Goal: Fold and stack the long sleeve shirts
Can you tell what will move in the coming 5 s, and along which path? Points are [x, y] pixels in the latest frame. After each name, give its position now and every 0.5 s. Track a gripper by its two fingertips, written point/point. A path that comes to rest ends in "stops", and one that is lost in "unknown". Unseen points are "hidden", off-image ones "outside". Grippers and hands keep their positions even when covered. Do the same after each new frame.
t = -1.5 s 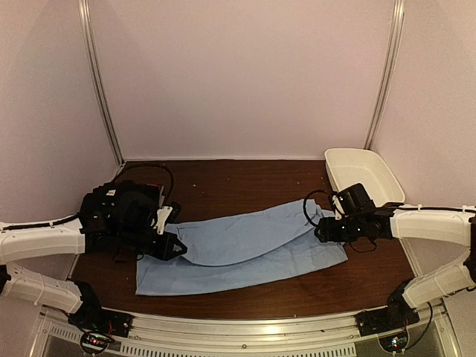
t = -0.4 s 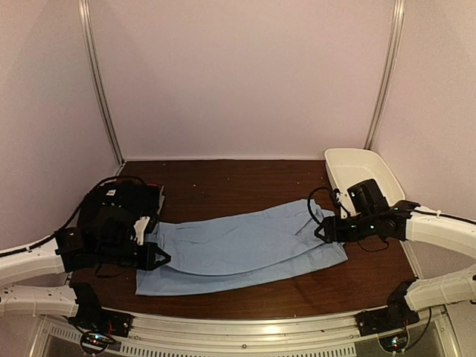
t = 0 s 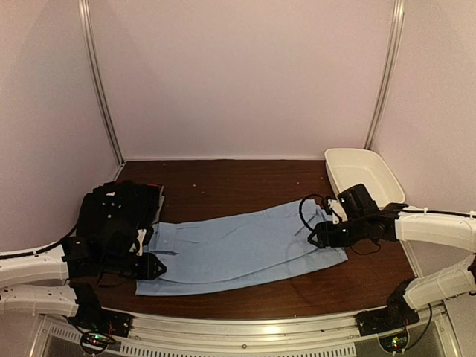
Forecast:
light blue button-up shirt: [241, 248] [238, 245] [235, 241] [240, 237] [248, 231] [253, 228] [251, 232] [249, 233] [250, 233] [259, 236] [263, 237]
robot's left gripper: [160, 269]/[165, 268] [146, 259]/[169, 257] [160, 244]/[185, 244] [182, 260]/[205, 265] [217, 277]/[237, 289] [271, 293]/[283, 321] [220, 256]/[242, 280] [163, 237]/[189, 243] [179, 255]/[196, 259] [190, 273]/[202, 281] [184, 252]/[204, 266]
robot's right gripper: [308, 240]/[323, 240] [304, 245]/[320, 245] [293, 229]/[309, 227] [284, 193]/[299, 190] [297, 175]/[314, 172] [308, 206]/[325, 203] [285, 242]/[301, 237] [229, 283]/[245, 272] [236, 297]/[251, 286] [261, 298]/[277, 287] [275, 312]/[289, 296]

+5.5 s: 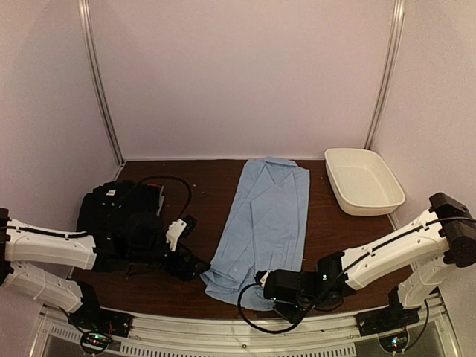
light blue button-up shirt: [263, 237] [266, 238] [268, 239] [268, 239] [268, 240] [267, 244] [265, 242] [266, 225] stops
robot's left gripper: [191, 252]/[210, 266] [211, 266]/[221, 290] [226, 283]/[229, 315] [226, 282]/[228, 307] [234, 303]/[234, 304] [237, 320]/[237, 320] [237, 290]/[237, 290] [240, 225]/[240, 225] [239, 221]/[243, 225] [224, 193]/[242, 203] [233, 221]/[247, 231]
robot's right gripper: [280, 307]/[283, 303] [291, 308]/[291, 308] [292, 301]/[292, 301] [295, 303]/[295, 303] [297, 299]/[297, 299] [303, 311]/[303, 311] [302, 285]/[302, 285] [304, 225]/[304, 225] [297, 223]/[301, 222] [299, 208]/[309, 206] [283, 234]/[291, 232]

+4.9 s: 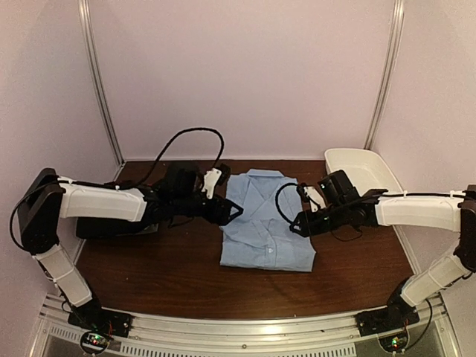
light blue button-up shirt: [266, 222] [266, 222] [266, 223] [265, 224] [262, 241] [262, 246] [262, 246] [261, 248] [257, 257] [257, 263] [257, 261]
robot's left gripper: [226, 202]/[243, 212] [241, 232]/[256, 241] [238, 225]/[256, 237] [229, 238]/[247, 251] [230, 254]/[250, 273] [212, 231]/[238, 252] [205, 235]/[227, 256] [217, 255]/[227, 282] [235, 281]/[232, 319] [234, 290]/[231, 314] [231, 299]/[231, 300]
robot's right gripper: [290, 228]/[299, 226] [278, 243]/[286, 242] [278, 248]/[286, 247] [280, 249]/[287, 248] [274, 273]/[282, 270] [284, 285]/[301, 273] [279, 307]/[294, 291] [282, 303]/[283, 302] [281, 313]/[281, 312] [282, 319]/[282, 319] [281, 317]/[286, 310]

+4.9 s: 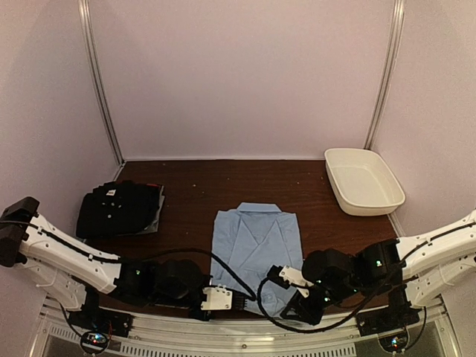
light blue button-up shirt: [257, 263] [258, 249] [255, 257] [254, 273] [253, 267] [256, 260] [257, 248] [258, 244] [261, 243] stops
robot's left gripper: [232, 299]/[232, 300] [230, 273]/[231, 275] [229, 288]/[229, 289] [225, 312]/[225, 313] [221, 269]/[221, 270] [227, 253]/[227, 254] [230, 235]/[230, 235] [232, 222]/[235, 222] [228, 215]/[234, 216] [216, 215]/[225, 217] [216, 195]/[227, 198]
robot's right gripper: [282, 317]/[284, 313] [277, 313]/[293, 291] [286, 303]/[291, 297] [286, 322]/[287, 320] [284, 273]/[296, 262] [282, 252]/[292, 246] [286, 234]/[292, 231] [287, 229]/[290, 229] [292, 228]/[294, 228] [299, 228]/[305, 228] [296, 210]/[306, 210]

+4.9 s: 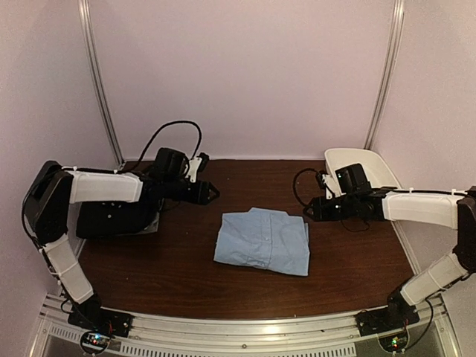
light blue button-up shirt: [263, 242] [263, 242] [262, 246] [258, 252] [261, 253] [263, 254] [263, 254] [274, 246] [313, 216] [330, 220] [296, 246]
robot's left gripper: [209, 193]/[220, 196] [228, 236]/[238, 239] [227, 250]/[237, 255] [210, 231]/[230, 239] [203, 230]/[225, 236] [219, 258]/[240, 269] [222, 262]/[242, 274] [221, 260]/[241, 272] [203, 237]/[230, 248] [161, 203]/[190, 206] [154, 207]/[183, 211]
robot's right gripper: [303, 212]/[313, 212] [279, 224]/[287, 224] [287, 243]/[294, 244] [280, 270]/[289, 269] [275, 215]/[299, 213] [274, 224]/[293, 221] [272, 228]/[284, 228] [265, 241]/[268, 242] [295, 211]/[296, 211] [341, 192]/[343, 192] [267, 239]/[277, 232]

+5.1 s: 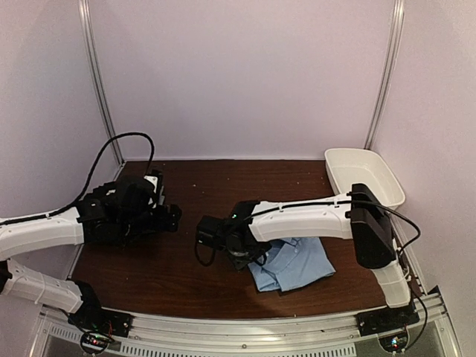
light blue button-up shirt: [286, 252] [285, 252] [285, 251] [286, 247] [298, 251] [303, 254] [303, 254] [300, 252] [286, 242] stops
stack of dark folded shirts: [121, 210] [121, 210] [121, 210] [121, 210] [121, 210] [121, 210] [121, 210] [121, 210] [121, 210] [125, 209] [153, 206]
robot's left gripper: [151, 208]/[180, 212] [145, 204]/[174, 207] [145, 205]/[173, 206] [147, 207]/[174, 209] [147, 208]/[174, 208] [150, 209]/[176, 210] [151, 210]/[177, 211] [151, 211]/[177, 212] [136, 205]/[160, 201] [126, 210]/[148, 202] [159, 209]/[178, 201]
robot's right gripper: [243, 258]/[261, 244] [232, 243]/[258, 231] [268, 215]/[286, 213] [268, 217]/[281, 221] [308, 220]/[321, 232] [308, 210]/[326, 221] [292, 259]/[317, 253] [289, 268]/[313, 262] [264, 241]/[287, 247] [256, 223]/[279, 228] [273, 211]/[297, 216]

